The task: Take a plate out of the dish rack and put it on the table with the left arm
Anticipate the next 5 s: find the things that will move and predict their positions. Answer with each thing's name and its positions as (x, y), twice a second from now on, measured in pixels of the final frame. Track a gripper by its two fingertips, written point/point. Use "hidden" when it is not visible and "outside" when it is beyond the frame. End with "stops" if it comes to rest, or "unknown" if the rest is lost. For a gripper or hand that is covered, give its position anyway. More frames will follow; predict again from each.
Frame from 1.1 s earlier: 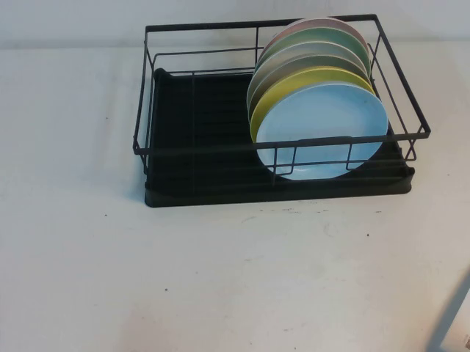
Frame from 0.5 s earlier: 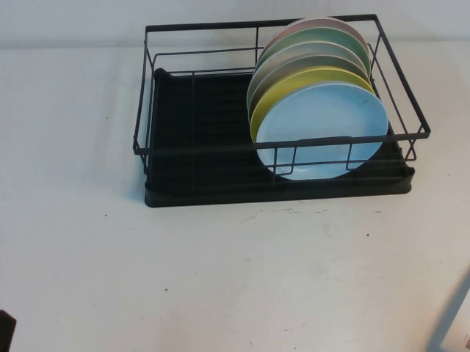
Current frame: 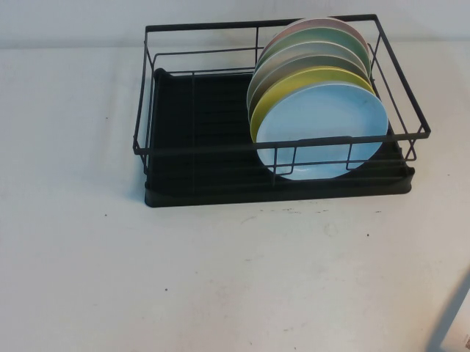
light blue plate: (322, 131) (322, 131) (322, 131) (322, 131) (322, 131) (322, 131) (322, 131) (322, 131) (329, 81) (346, 72) (321, 208)
robot's left gripper: outside (38, 317)/(38, 317) (74, 193)/(74, 193) (151, 148)/(151, 148) (179, 108)/(189, 119) (230, 92)/(246, 113) (272, 94)/(289, 114) (283, 104)/(298, 119) (289, 67)/(292, 71) outside (271, 157)/(274, 161)

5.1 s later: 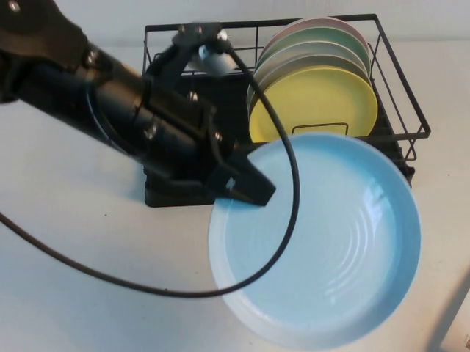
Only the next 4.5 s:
light blue plate: (314, 241) (273, 291) (267, 280) (264, 283) stops
robot's left gripper: (263, 188)/(267, 192) (224, 262)/(228, 264) (208, 260)/(224, 265) (181, 234)/(193, 242) (105, 208)/(105, 208) (33, 335)/(34, 335) (48, 291)/(49, 291) (12, 325)/(13, 325) outside outside

